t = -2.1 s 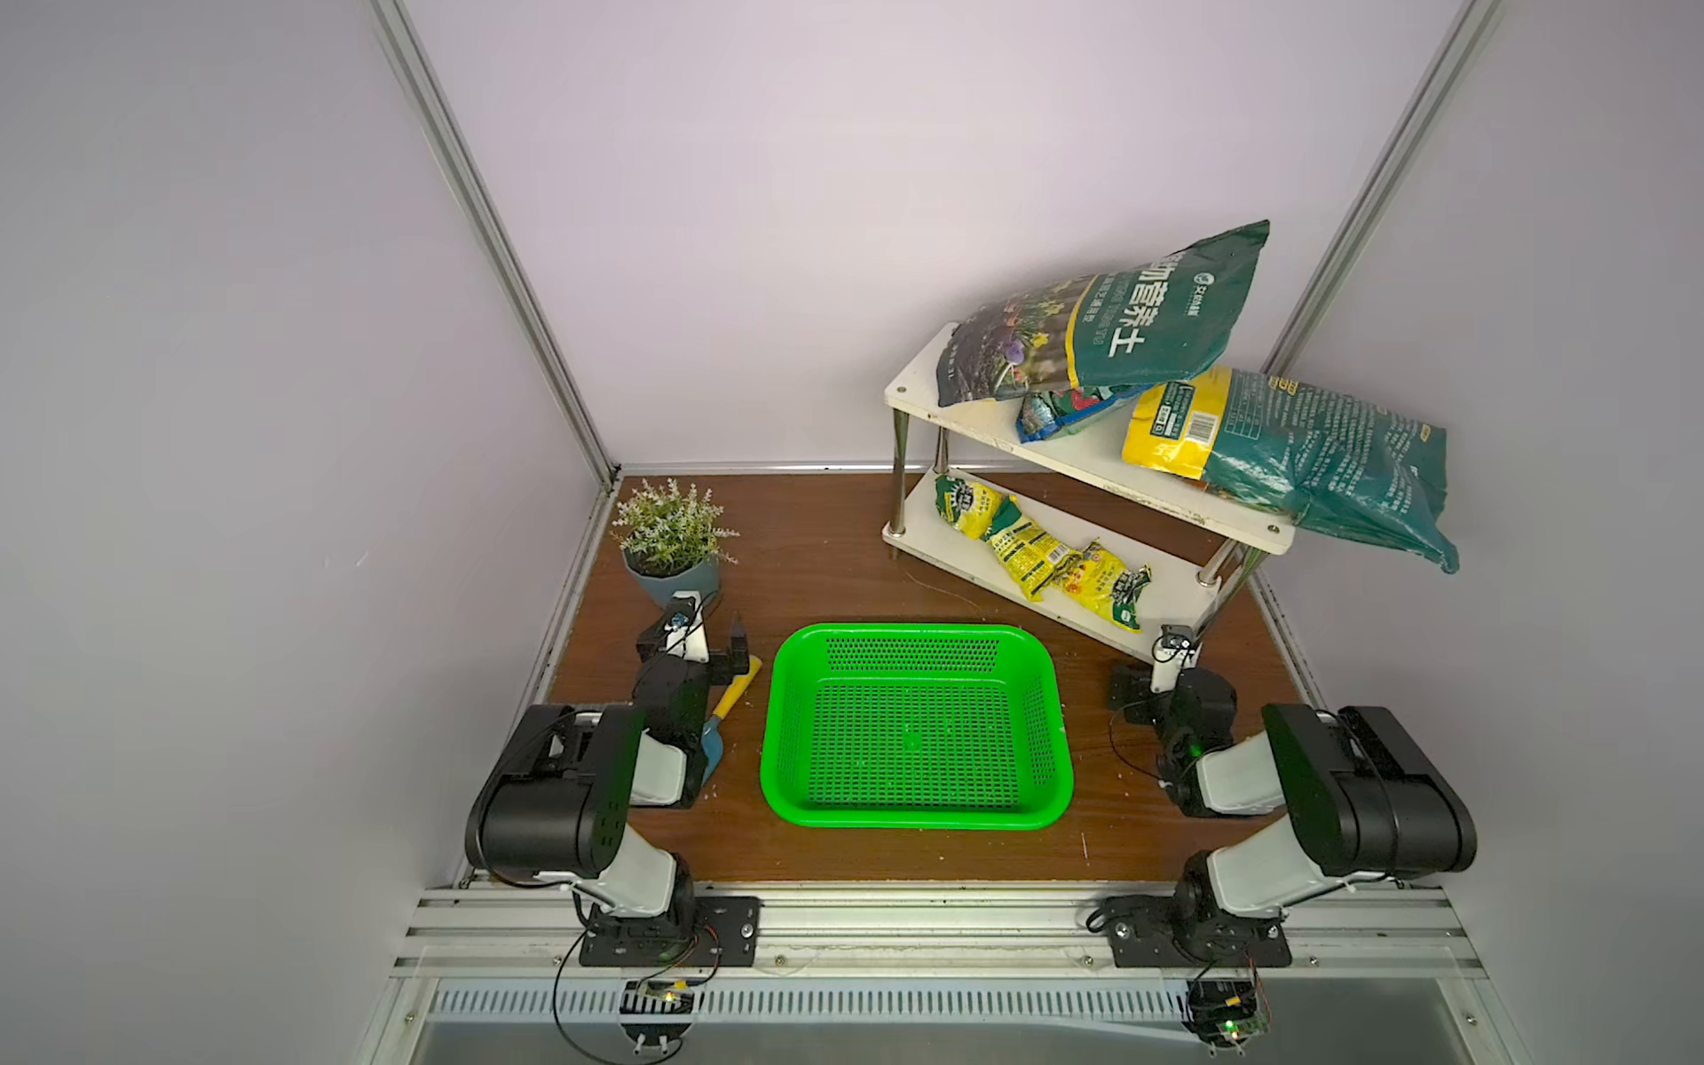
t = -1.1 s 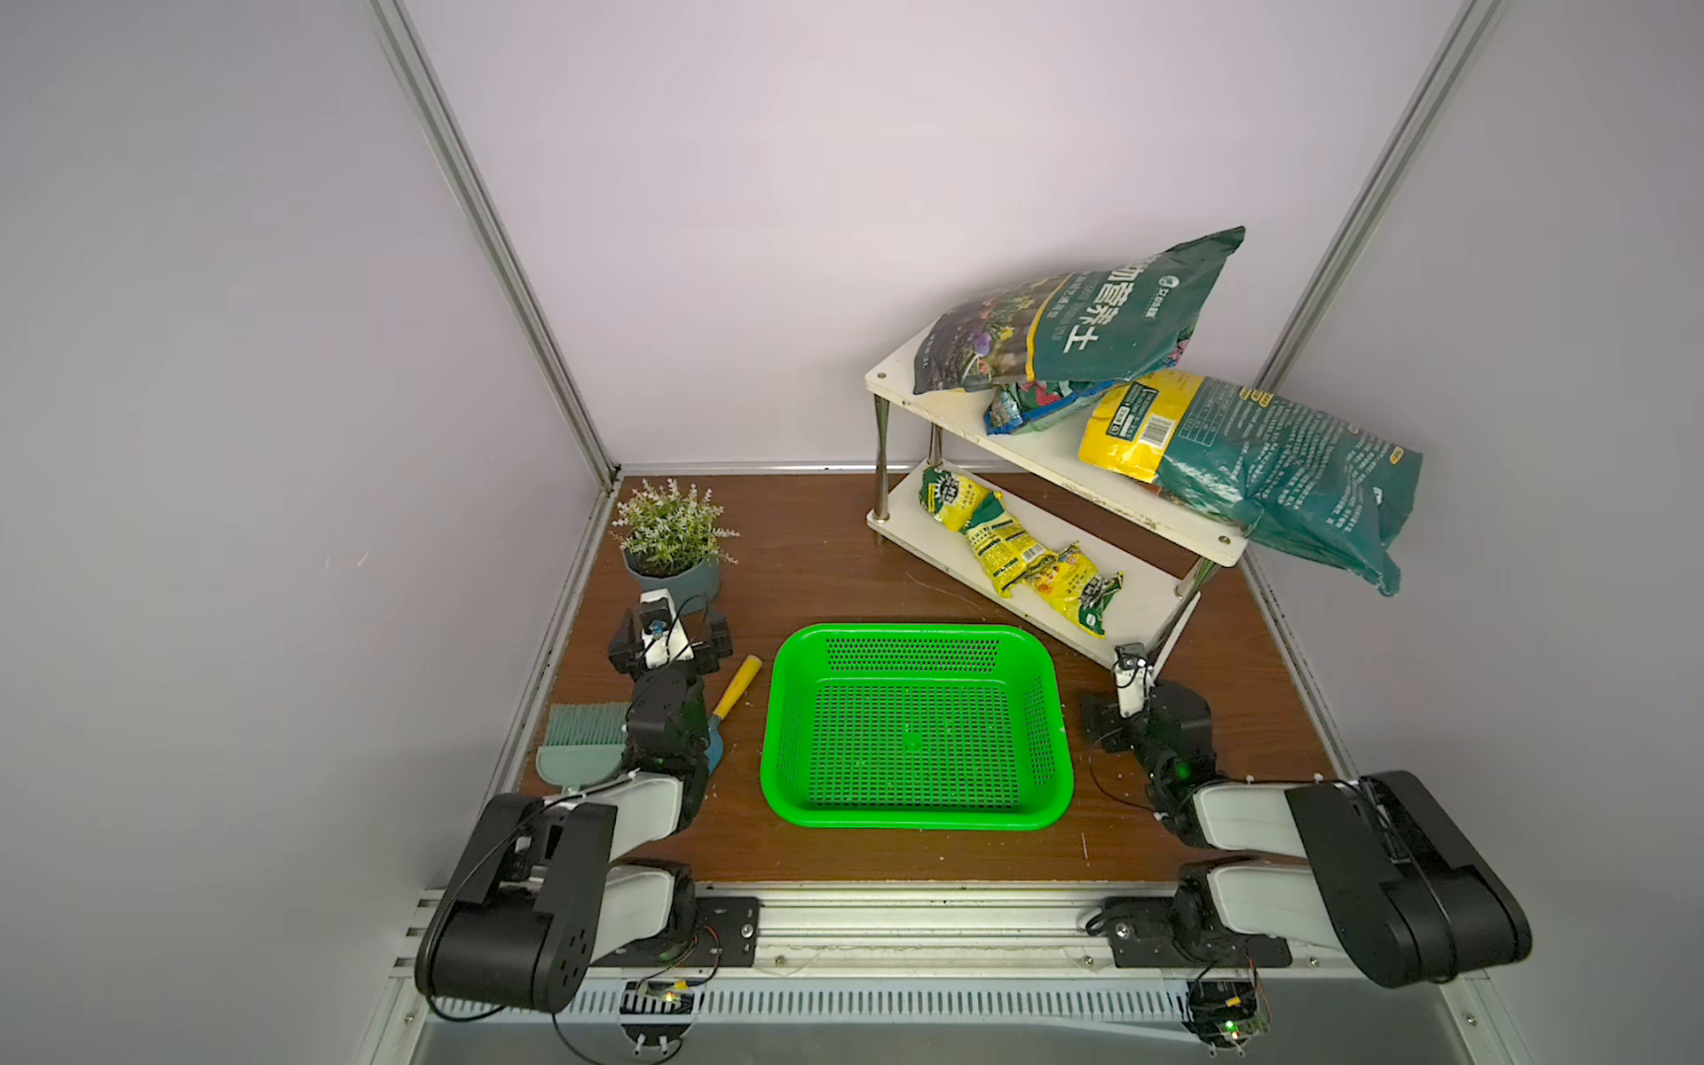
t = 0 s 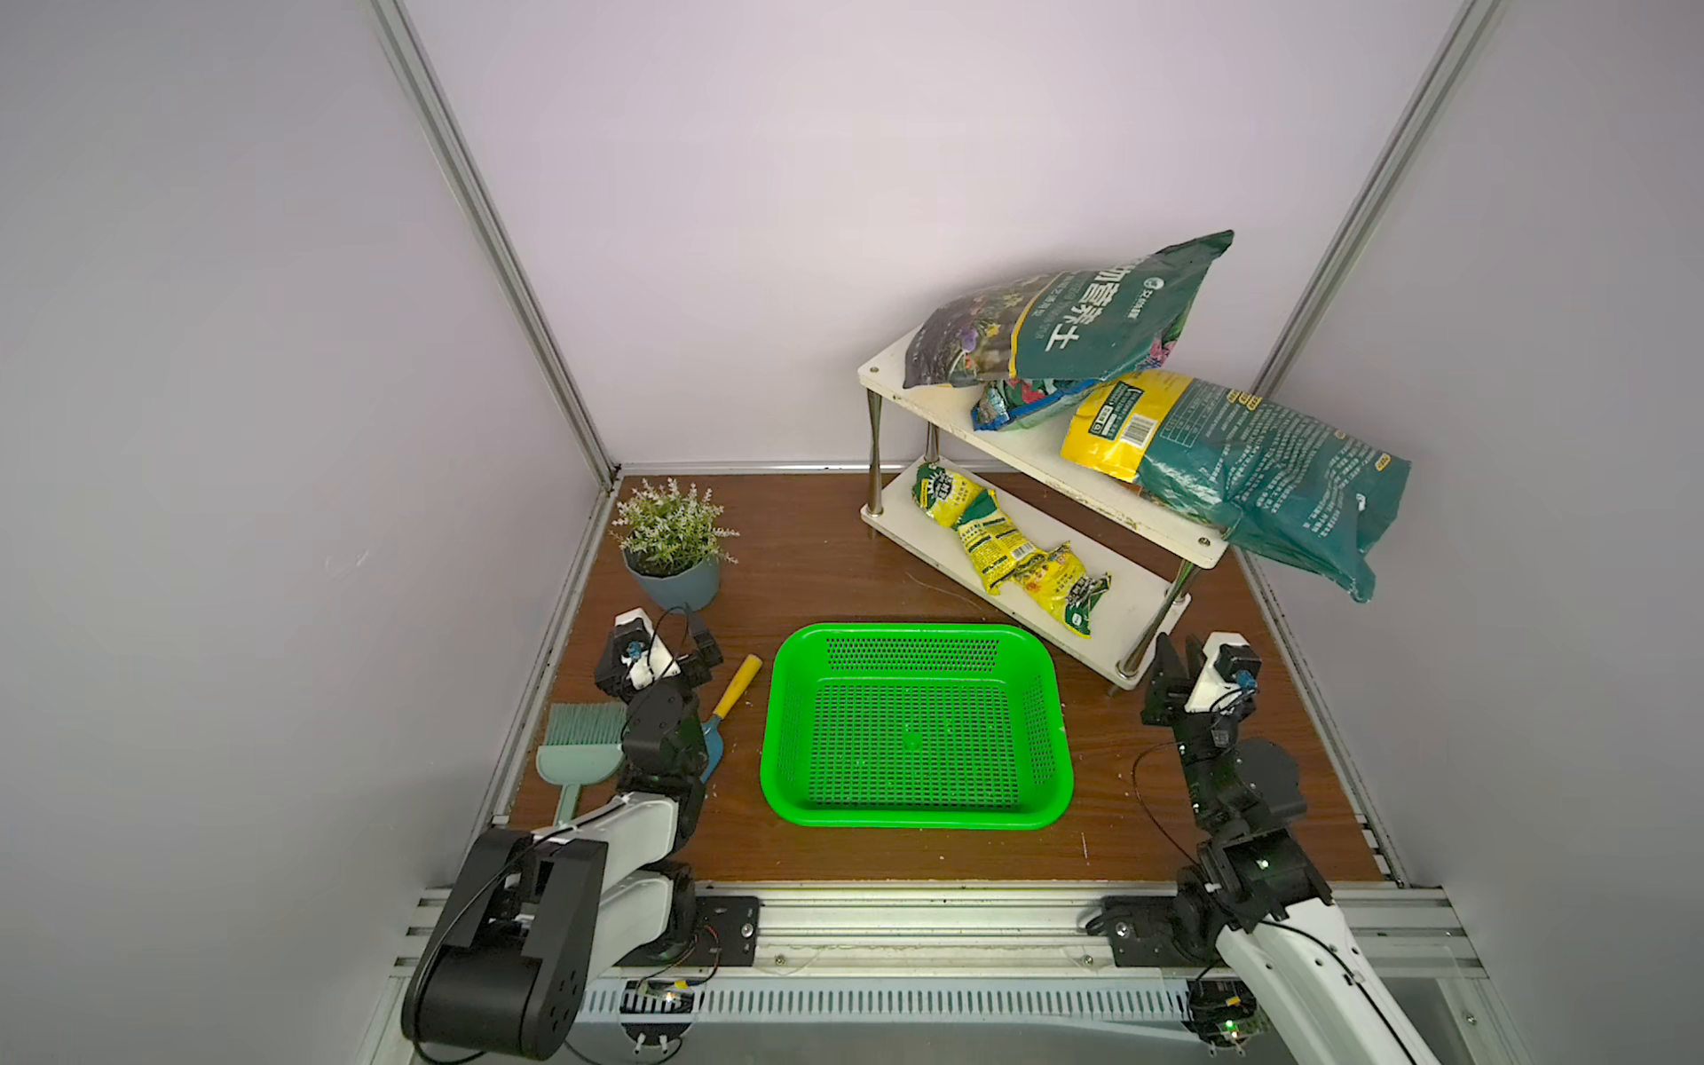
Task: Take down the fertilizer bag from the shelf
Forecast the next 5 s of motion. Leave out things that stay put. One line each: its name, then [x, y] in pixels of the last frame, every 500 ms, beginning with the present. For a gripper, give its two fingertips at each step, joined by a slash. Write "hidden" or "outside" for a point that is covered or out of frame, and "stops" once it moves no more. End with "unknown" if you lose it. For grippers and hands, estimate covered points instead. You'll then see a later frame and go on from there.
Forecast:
white two-tier shelf: [1041, 503] [1041, 503] [1047, 495] [1054, 483] stops
large teal and yellow soil bag: [1241, 469] [1241, 469] [1242, 455] [1243, 437] [1243, 423] stops
robot's left gripper: [619, 630]/[688, 605] [624, 630]/[688, 606] [623, 630]/[689, 605] [625, 631]/[691, 607] [626, 629]/[694, 605] [628, 624]/[696, 601] [632, 622]/[700, 600] [640, 616]/[707, 596] [660, 597]/[726, 585] [887, 368]/[967, 406] [985, 348]/[1050, 396]
robot's right gripper: [1159, 635]/[1184, 636] [1101, 641]/[1103, 641] [1104, 636]/[1104, 636] [1122, 610]/[1123, 610] [1094, 602]/[1163, 601] [1152, 620]/[1210, 616] [1226, 561]/[1274, 575] [1106, 403]/[1149, 402] [1051, 380]/[1108, 389] [1164, 508]/[1227, 500] [1063, 618]/[1127, 603]

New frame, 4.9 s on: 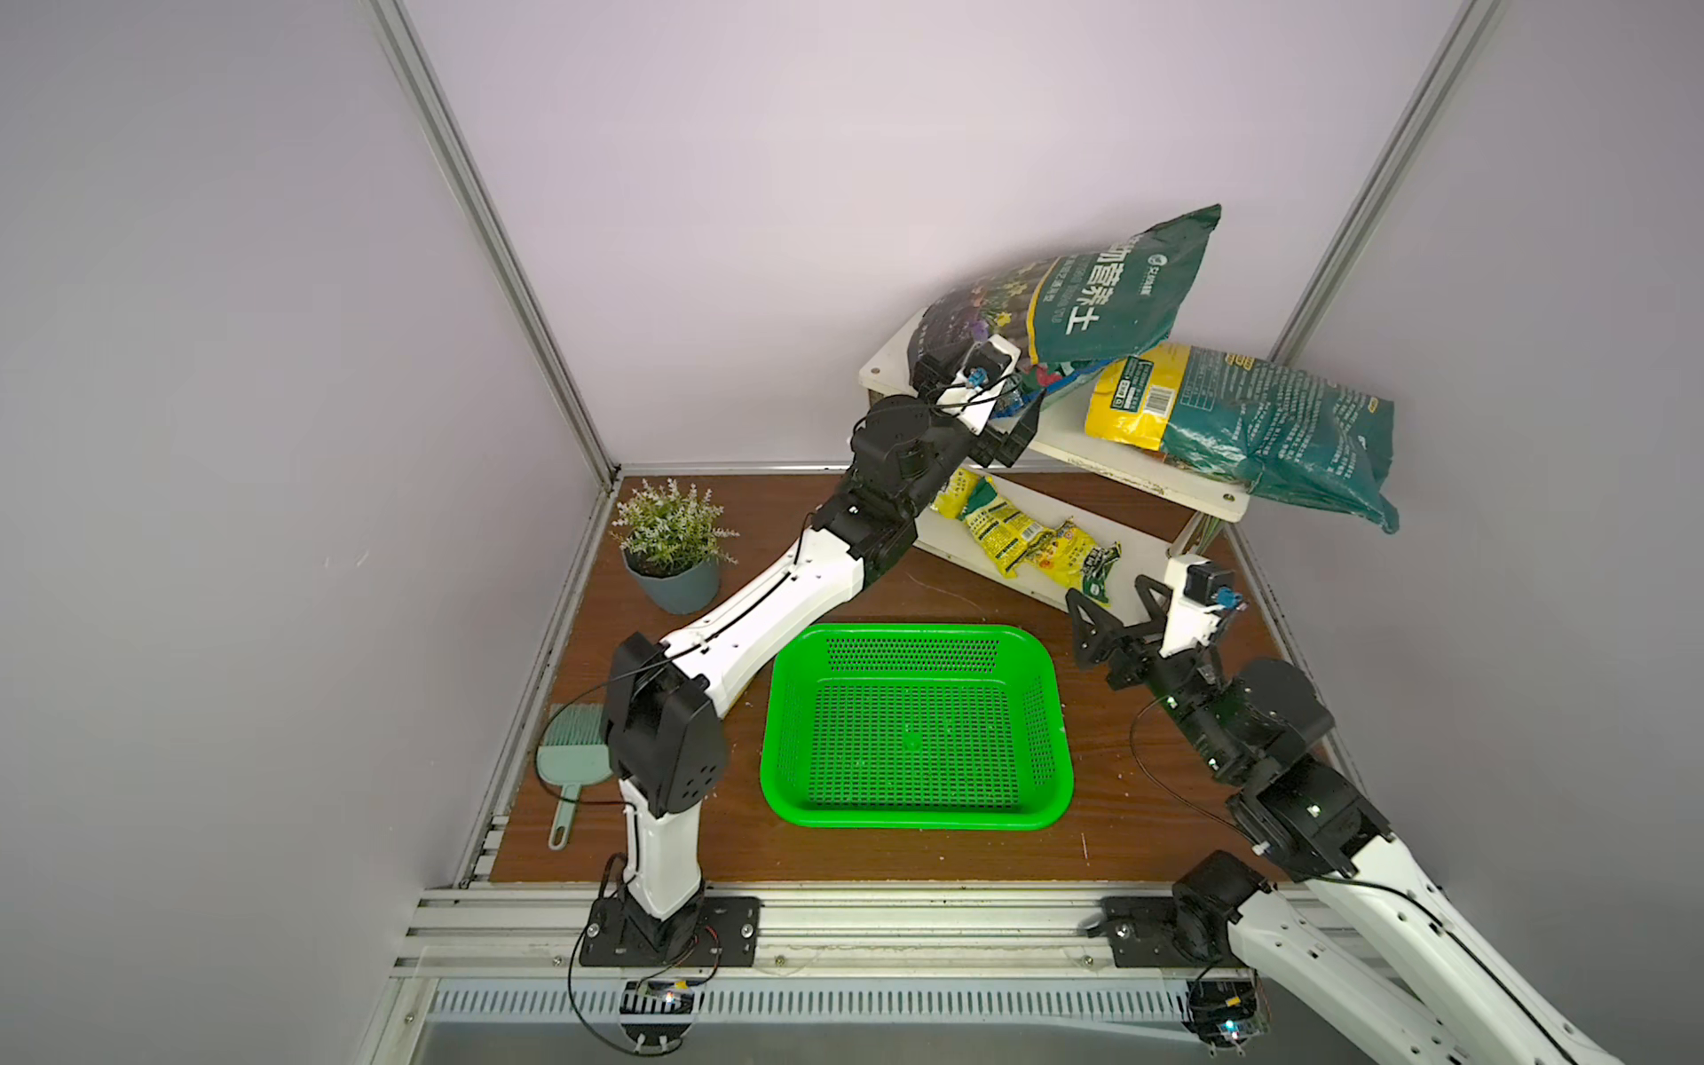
large teal and yellow soil bag: [1073, 304] [1073, 304] [1068, 299] [1025, 268] [918, 259] [872, 395] [812, 537] [818, 592] [842, 636] [830, 643] [812, 653]
robot's left gripper: [975, 343]/[1043, 390] [1005, 325]/[1064, 368] [1043, 326]/[1044, 327] [971, 282]/[972, 282] [876, 264]/[877, 264] [850, 389]/[851, 389] [789, 492]/[789, 492] [799, 546]/[799, 546] [818, 600]/[818, 600] [773, 638]/[774, 638] [763, 666]/[763, 666]
robot's right gripper: [1070, 591]/[1136, 577] [1057, 621]/[1118, 600] [1054, 622]/[1114, 599] [1050, 620]/[1110, 598] [1041, 621]/[1100, 600] [1037, 620]/[1094, 599] [1033, 622]/[1088, 602] [1023, 624]/[1077, 604] stops

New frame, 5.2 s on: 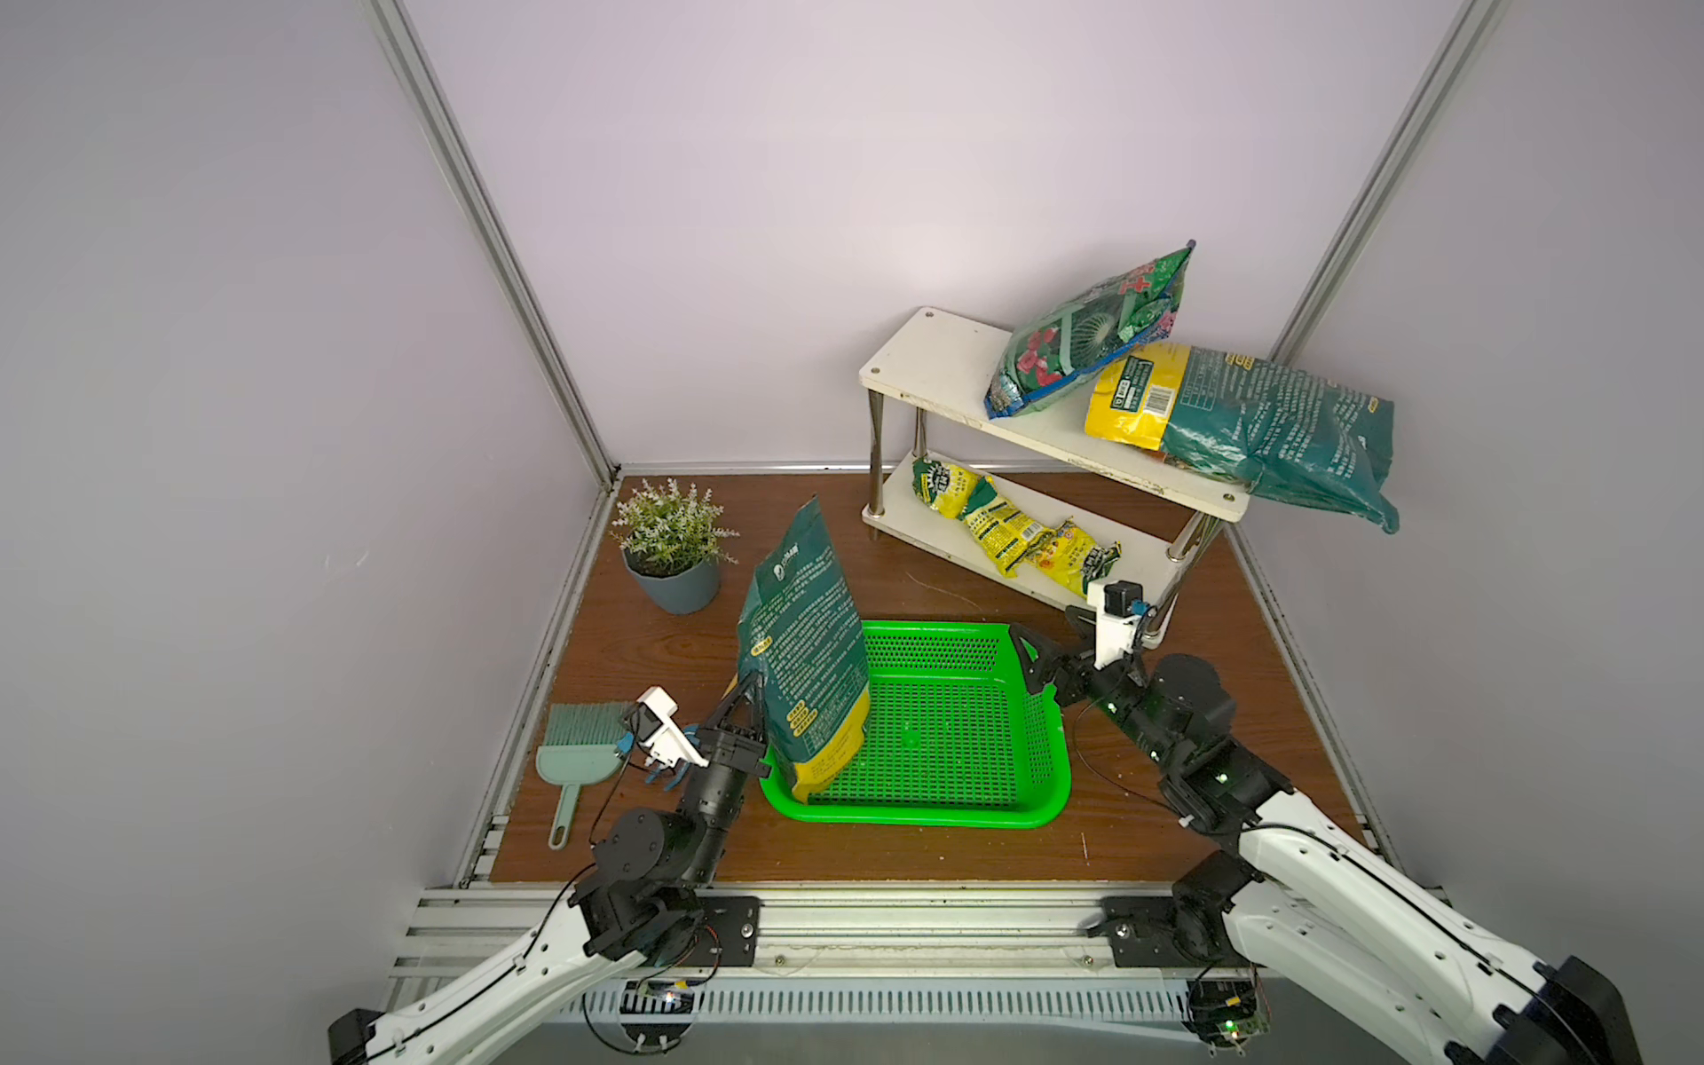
green and blue floral bag: [1086, 335] [1086, 335] [1086, 335] [1086, 335] [1086, 335] [1086, 335] [1024, 339] [939, 435] [904, 584] [903, 641] [878, 672]
robot's left gripper: [759, 674]/[759, 674] [756, 681]/[764, 678] [725, 681]/[756, 666] [678, 646]/[732, 638] [724, 637]/[785, 642] [723, 586]/[786, 589] [659, 564]/[736, 563] [675, 482]/[747, 464] [639, 513]/[708, 500] [621, 525]/[696, 514] [615, 525]/[691, 513]
robot's right gripper: [1011, 627]/[1064, 609] [1013, 600]/[1070, 588] [1009, 585]/[1064, 571] [966, 391]/[1037, 382] [1053, 369]/[1137, 378] [1075, 329]/[1154, 341] [1075, 322]/[1079, 322] [902, 409]/[905, 407] [953, 603]/[956, 601] [902, 635]/[905, 633] [858, 682]/[861, 680]

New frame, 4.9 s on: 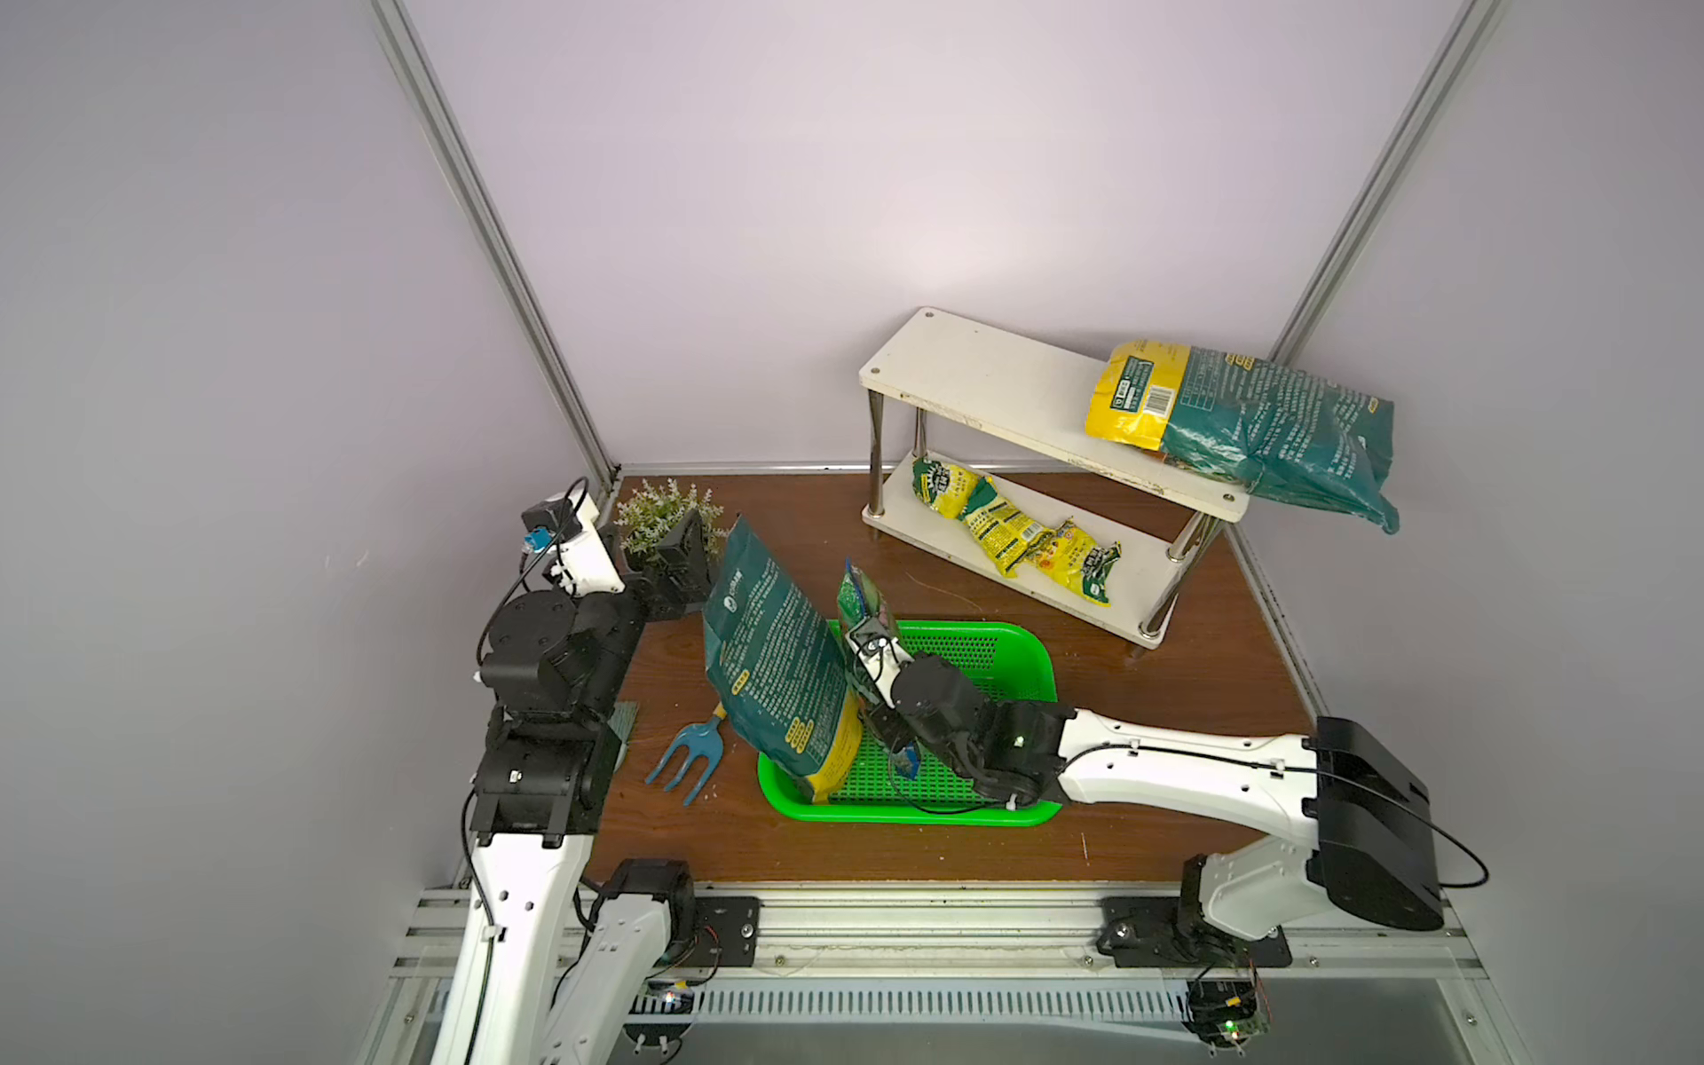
large teal and yellow soil bag: [1243, 423] [1243, 423] [1243, 423] [1243, 423] [1243, 423] [1243, 421] [1243, 411] [1197, 372] [1117, 324] [984, 471] [923, 624]
robot's right gripper: [868, 671]/[870, 669] [846, 712]/[849, 709] [803, 747]/[845, 707] [1018, 568]/[1079, 560] [1186, 484]/[1241, 535] [1317, 461]/[1352, 528] [1315, 425]/[1343, 479] [1307, 422]/[1307, 423] [1111, 361]/[1111, 361] [977, 451]/[977, 451] [950, 558]/[950, 558]

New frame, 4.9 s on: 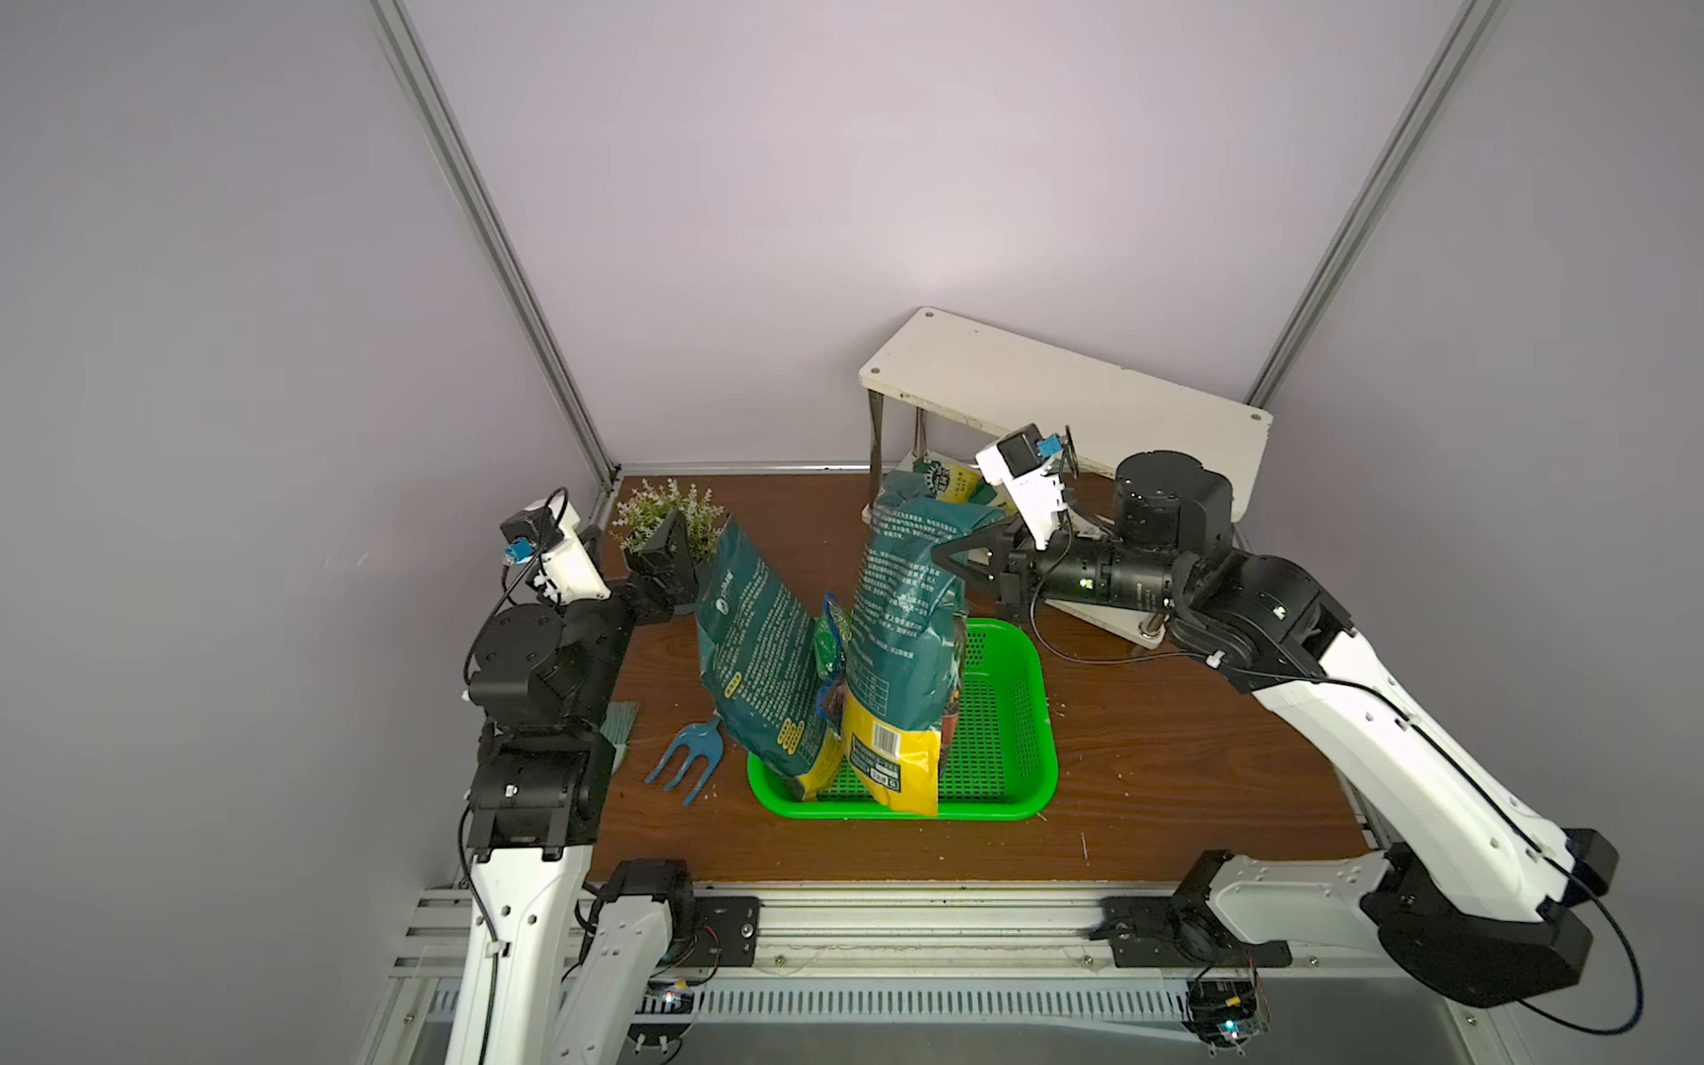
large teal and yellow soil bag: [908, 636] [967, 588] [937, 644] [928, 644] [916, 663] [932, 660] [949, 660] [911, 674] stops
robot's right gripper: [940, 543]/[940, 542] [963, 568]/[963, 567] [925, 611]/[925, 610] [894, 621]/[894, 620] [897, 684]/[897, 684] [910, 678]/[956, 622] [990, 621]/[1026, 598] [855, 701]/[878, 647] [948, 674]/[975, 605] [1018, 589]/[1058, 585] [1057, 592]/[1099, 604]

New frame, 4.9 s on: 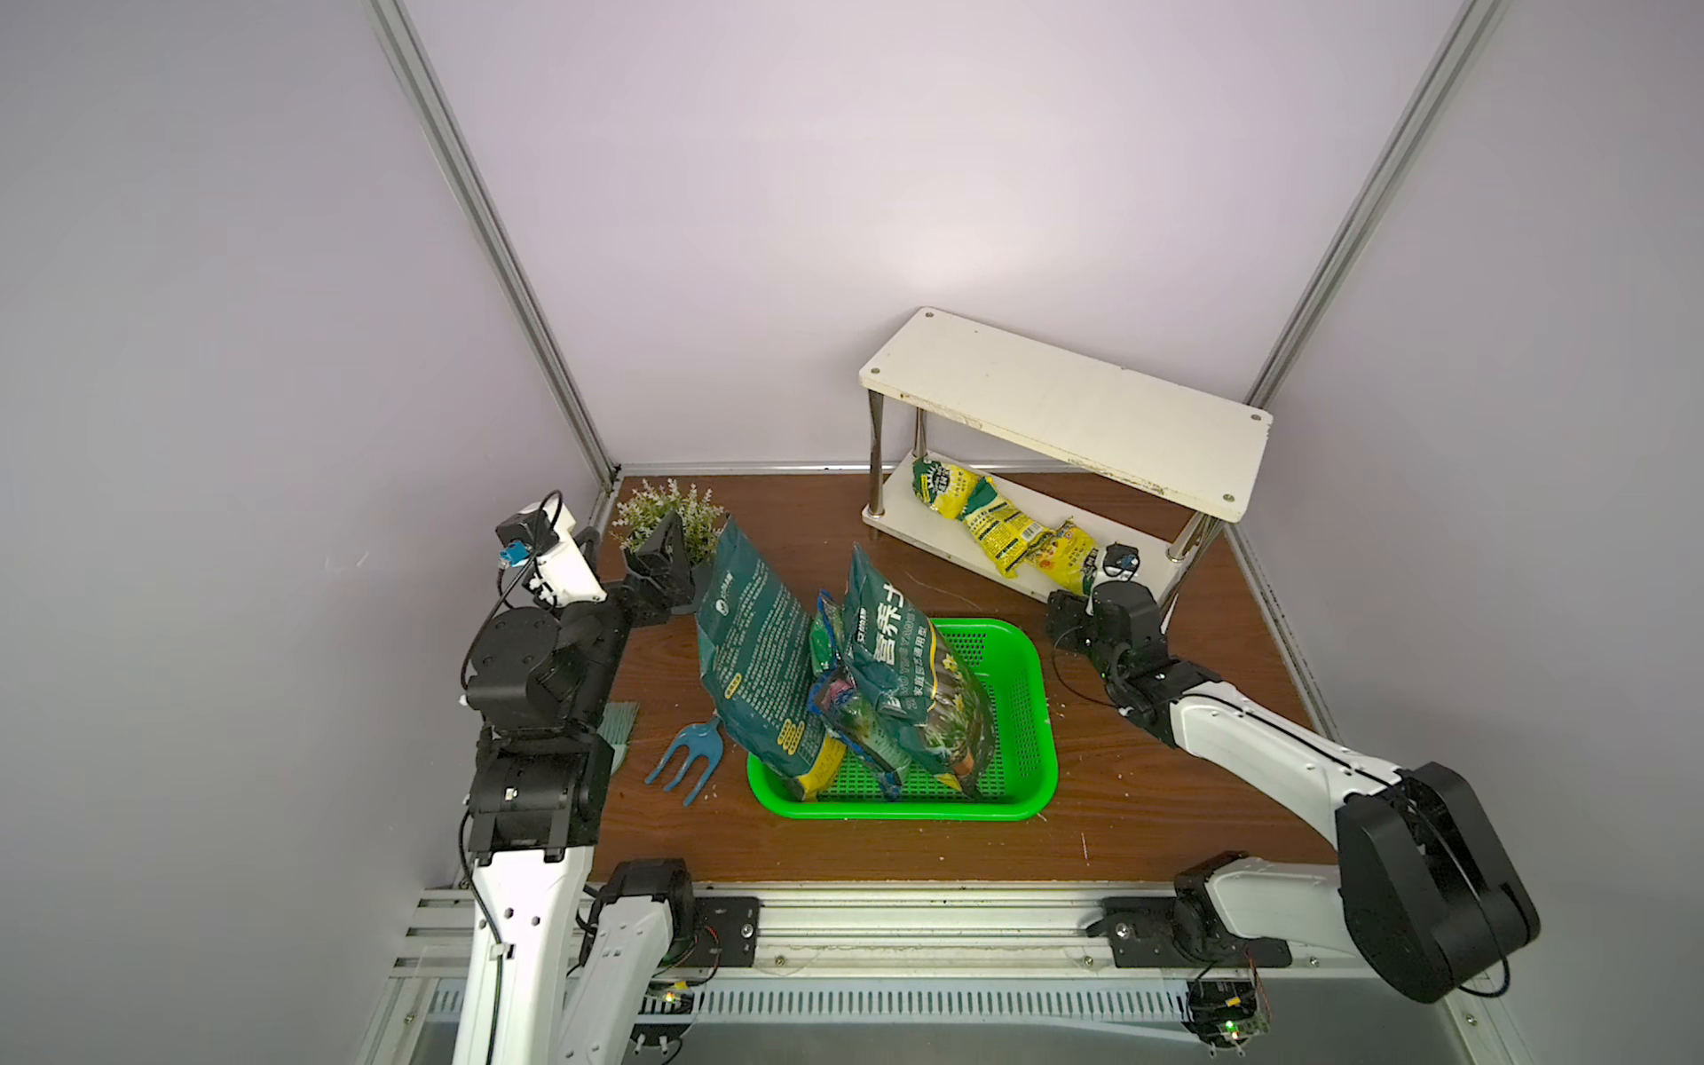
small yellow fertilizer packet: [1076, 559] [1076, 559] [1076, 559] [1090, 576] [1052, 618] [1004, 660] [983, 680] [991, 688] stops
robot's left gripper: [599, 529]/[674, 515] [598, 529]/[674, 515] [598, 529]/[674, 515] [597, 529]/[673, 515] [599, 529]/[674, 515] [599, 529]/[674, 515] [599, 529]/[674, 515] [599, 530]/[675, 516] [618, 526]/[689, 515] [729, 530]/[783, 533] [714, 541]/[776, 543]
robot's right gripper: [1052, 593]/[1094, 603] [1069, 585]/[1124, 609] [1086, 572]/[1086, 572] [1091, 576]/[1091, 576] [1042, 627]/[1042, 627] [999, 656]/[999, 656] [972, 655]/[972, 655] [969, 646]/[1011, 627] [1025, 583]/[1073, 589] [1002, 528]/[1047, 536] [1003, 532]/[1042, 541]

